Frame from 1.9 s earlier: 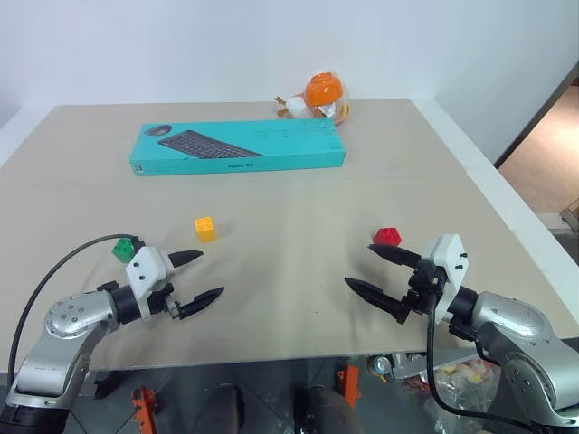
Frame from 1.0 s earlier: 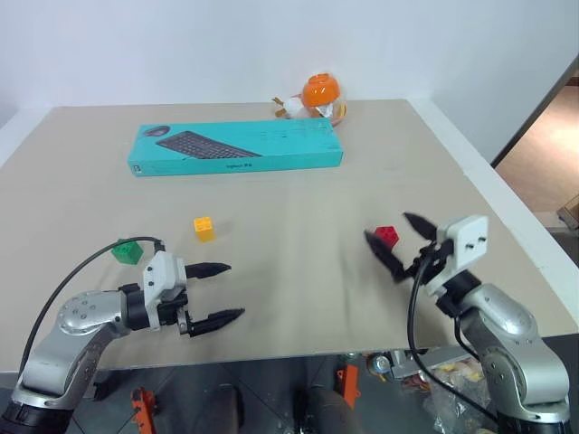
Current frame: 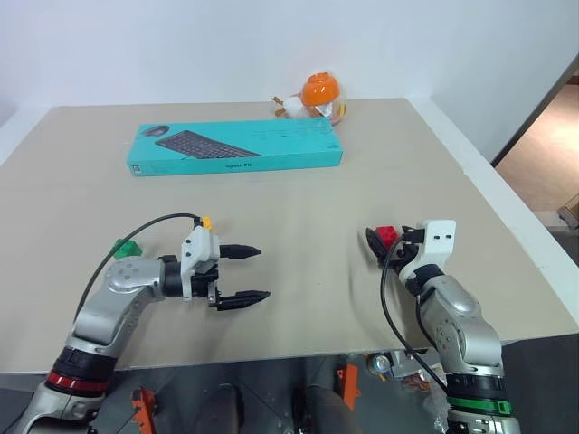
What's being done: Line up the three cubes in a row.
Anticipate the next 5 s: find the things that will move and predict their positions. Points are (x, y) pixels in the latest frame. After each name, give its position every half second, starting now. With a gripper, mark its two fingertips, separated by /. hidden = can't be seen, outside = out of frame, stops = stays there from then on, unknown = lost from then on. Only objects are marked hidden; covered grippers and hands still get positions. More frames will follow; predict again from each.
red cube: (386, 238) (389, 235) (293, 240) (282, 249) (283, 254) stops
green cube: (127, 251) (123, 252) (119, 255) (116, 256) (113, 257) (112, 256) (112, 256) (111, 256) (136, 258) (179, 264) (221, 259)
yellow cube: (204, 229) (201, 230) (197, 230) (194, 230) stops
left gripper: (261, 252)/(271, 293) (268, 246)/(278, 286) (229, 251)/(247, 285) (214, 253)/(236, 285) (214, 252)/(237, 284) (172, 236)/(207, 258) (88, 257)/(134, 257) (89, 252)/(129, 254) (124, 253)/(155, 259) (175, 260)/(199, 272) (220, 252)/(235, 271)
right gripper: (403, 226)/(366, 228) (399, 231)/(374, 231) (295, 231)/(280, 249) (282, 239)/(271, 260) (282, 243)/(273, 265) (280, 215)/(277, 253) (272, 200)/(265, 244) (284, 201)/(274, 243) (289, 208)/(280, 252) (293, 219)/(285, 264) (309, 224)/(297, 270)

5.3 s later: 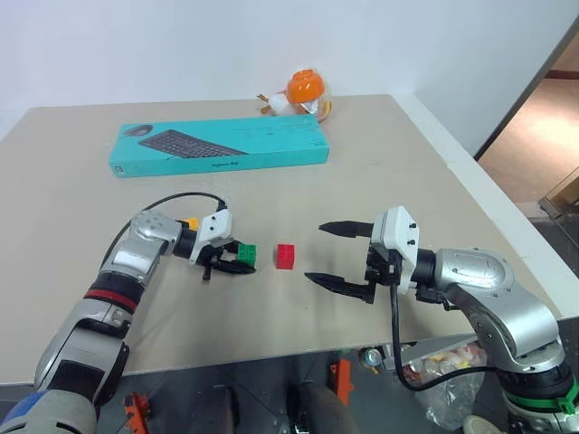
yellow cube: (191, 230) hidden hidden (193, 230) (193, 230) (193, 230) (190, 228) (186, 227) (181, 237) (187, 244) (198, 256)
left gripper: (247, 247)/(256, 270) (246, 242)/(254, 270) (243, 235)/(249, 268) (230, 214)/(241, 249) (197, 216)/(227, 231) (173, 218)/(218, 217) (174, 222)/(208, 222) (175, 227)/(198, 226) (171, 233)/(197, 237) (176, 241)/(204, 242) (186, 254)/(213, 254)
right gripper: (318, 228)/(304, 274) (317, 225)/(302, 272) (314, 221)/(300, 267) (311, 216)/(297, 262) (312, 218)/(299, 262) (314, 219)/(302, 261) (317, 218)/(304, 261) (319, 218)/(307, 260) (319, 218)/(307, 260) (320, 223)/(308, 265) (319, 222)/(306, 265)

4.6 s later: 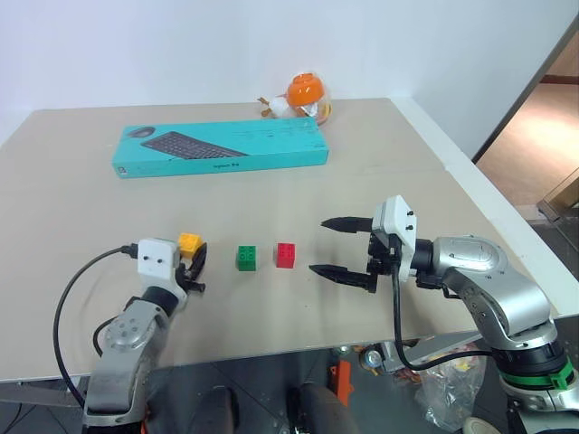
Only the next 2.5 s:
yellow cube: (189, 245) (200, 259) stops
left gripper: (178, 242)/(206, 242) (188, 257)/(214, 257) (194, 256)/(219, 256) (190, 255)/(215, 255) (185, 256)/(222, 257) (174, 223)/(211, 237)
right gripper: (320, 224)/(308, 267) (318, 222)/(306, 265) (318, 222)/(308, 265) (319, 222)/(308, 266) (319, 223)/(308, 267) (315, 212)/(303, 254)

